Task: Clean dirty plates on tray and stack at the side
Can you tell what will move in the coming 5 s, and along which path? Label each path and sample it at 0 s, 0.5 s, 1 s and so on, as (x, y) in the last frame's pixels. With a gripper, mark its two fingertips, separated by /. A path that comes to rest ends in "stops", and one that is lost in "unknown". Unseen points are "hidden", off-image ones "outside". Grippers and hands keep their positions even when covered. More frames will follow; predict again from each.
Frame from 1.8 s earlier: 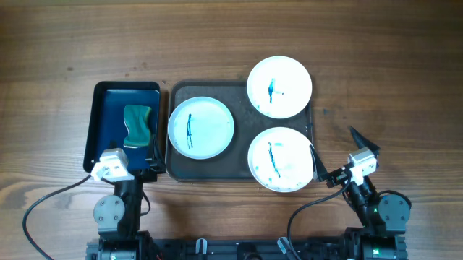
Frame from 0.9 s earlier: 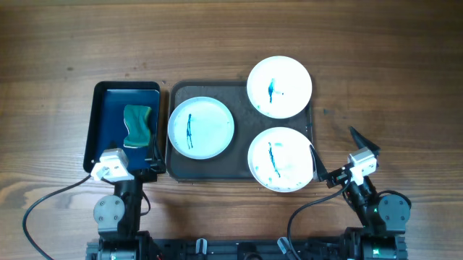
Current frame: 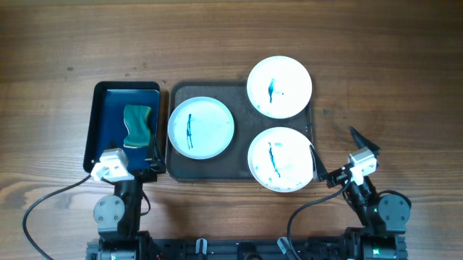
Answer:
robot's left gripper: (115, 141)/(151, 136) (115, 141)/(151, 135) (108, 135)/(147, 130) (114, 95)/(154, 91) (154, 100)/(188, 101) (106, 124)/(140, 107) (103, 134)/(134, 114) (103, 133)/(134, 113) (103, 132)/(134, 112) (105, 136)/(136, 116) (108, 119)/(135, 104)
robot's right gripper: (312, 145)/(349, 128) (312, 145)/(350, 127) (322, 129)/(364, 111) (314, 84)/(347, 71) (273, 86)/(296, 86) (230, 114)/(246, 112) (226, 119)/(236, 119) (226, 108)/(242, 106) (229, 118)/(237, 115) (232, 119)/(232, 119) (233, 119)/(233, 119)

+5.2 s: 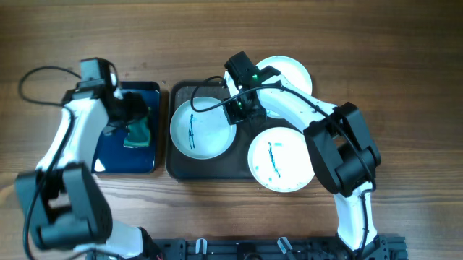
green and yellow sponge: (137, 126) (140, 126) (135, 124) (141, 103) (196, 110) (204, 124) (216, 127) (223, 127) (225, 126) (223, 124) (210, 119)
light blue plate: (203, 128) (203, 128) (203, 128) (206, 128) (214, 120) stops
robot's left gripper: (122, 123)/(147, 111) (142, 125)/(150, 123) (135, 120)/(135, 120) (143, 99)/(143, 99) (196, 107)/(196, 107) (216, 123)/(216, 123) (199, 118)/(199, 118) (215, 124)/(215, 123) (212, 116)/(213, 116) (216, 130)/(216, 130) (216, 118)/(216, 118)
robot's right gripper: (233, 119)/(233, 119) (233, 119)/(233, 119) (233, 119)/(233, 119) (236, 119)/(236, 119) (243, 115)/(244, 115) stops

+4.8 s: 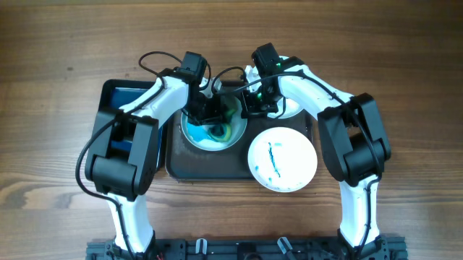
green and yellow sponge: (222, 123) (193, 112) (163, 100) (141, 93) (133, 94) (136, 94) (148, 94) (152, 93) (153, 92) (148, 98) (146, 99)
light blue plate: (213, 121) (215, 122) (217, 122) (221, 111) (226, 89) (228, 87) (251, 86) (317, 88) (349, 113) stops
robot's left gripper: (223, 121)/(224, 121) (192, 118)/(192, 118) (166, 86)/(166, 86) (132, 88)/(132, 88) (131, 89)/(131, 89) (131, 89)/(131, 89) (147, 88)/(147, 88) (153, 86)/(153, 86) (153, 86)/(153, 86) (146, 92)/(146, 92) (143, 92)/(143, 92)
robot's right gripper: (244, 117)/(244, 117) (243, 116)/(244, 116) (245, 118)/(245, 118) (253, 100)/(253, 99) (252, 88)/(253, 88) (245, 87)/(245, 87) (279, 83)/(279, 83) (388, 104)/(388, 104) (371, 134)/(374, 138) (348, 132)/(357, 139) (316, 158)/(324, 160)

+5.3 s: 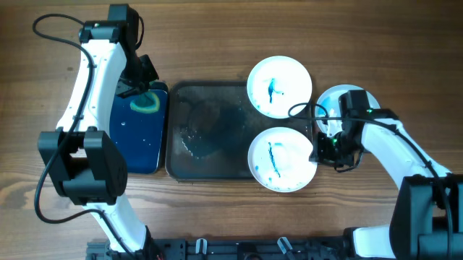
green and yellow sponge: (145, 98) (145, 98) (145, 97) (159, 93) (198, 117) (189, 115) (182, 115) (201, 128) (208, 134) (205, 136) (198, 137)
white plate: (282, 160) (276, 158) (229, 111) (212, 122) (209, 132) stops
robot's left gripper: (143, 91)/(143, 91) (143, 91)/(143, 91) (143, 90)/(143, 90) (157, 87)/(158, 87) (198, 112)/(198, 112) (180, 106)/(180, 106) (172, 104)/(172, 104) (203, 126)/(203, 126) (217, 133)/(217, 133) (189, 129)/(189, 129) (209, 130)/(209, 130)
robot's right gripper: (311, 160)/(317, 161) (311, 166)/(311, 166) (266, 111)/(266, 111) (243, 119)/(243, 119) (232, 124)/(243, 122) (233, 117)/(240, 113) (240, 120)/(241, 120) (242, 121)/(242, 121) (243, 122)/(243, 122) stops

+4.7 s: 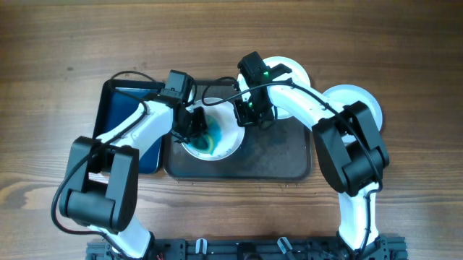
green and yellow sponge: (202, 137) (194, 137) (193, 136) (191, 137) (185, 131) (177, 115) (151, 99) (135, 92) stops
white plate: (212, 129) (206, 130) (205, 133) (204, 136) (205, 137) (206, 135) (212, 128) (216, 108) (212, 107) (227, 103) (317, 72)
robot's left gripper: (205, 133)/(205, 133) (188, 132)/(188, 132) (221, 127)/(221, 127) (181, 136)/(181, 136) (204, 139)/(204, 139) (182, 128)/(183, 128) (135, 87)/(135, 87) (130, 84)/(130, 84) stops
robot's right gripper: (241, 125)/(242, 125) (237, 126)/(237, 126) (238, 126)/(238, 126) (233, 127)/(233, 127) (237, 126)/(237, 126) (235, 123)/(235, 123) (240, 123)/(240, 123) (247, 91)/(247, 90) (238, 82)/(238, 82) (239, 99)/(239, 99) (375, 83)/(375, 83)

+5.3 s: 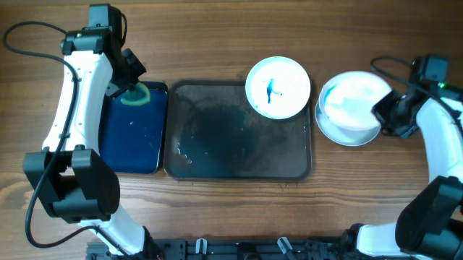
green and yellow sponge: (135, 91) (140, 87) (141, 87) (141, 89) (141, 89) (145, 90) (176, 108) (186, 110) (207, 138) (218, 145) (206, 137)
white plate: (356, 100) (349, 114) stops
white plate: (278, 87) (278, 87) (278, 87) (277, 88) (276, 89) (237, 109) (226, 128) (226, 128) (225, 131) stops
robot's left gripper: (130, 84)/(130, 84) (135, 79)/(135, 79) (136, 79)/(136, 79) (136, 80)/(136, 80) (136, 80)/(136, 80) (141, 82)/(141, 82) (175, 100)/(176, 100) (187, 102)/(187, 102) (210, 131)/(210, 131) (229, 141)/(229, 141) (211, 131)/(211, 131)
robot's right gripper: (382, 121)/(382, 121) (354, 108)/(371, 120) (300, 78)/(312, 77) (300, 79)/(311, 77) (305, 85)/(305, 85) (269, 108)/(269, 108) (256, 124)/(265, 124) (255, 129)/(259, 129) (255, 128)/(256, 128) stops

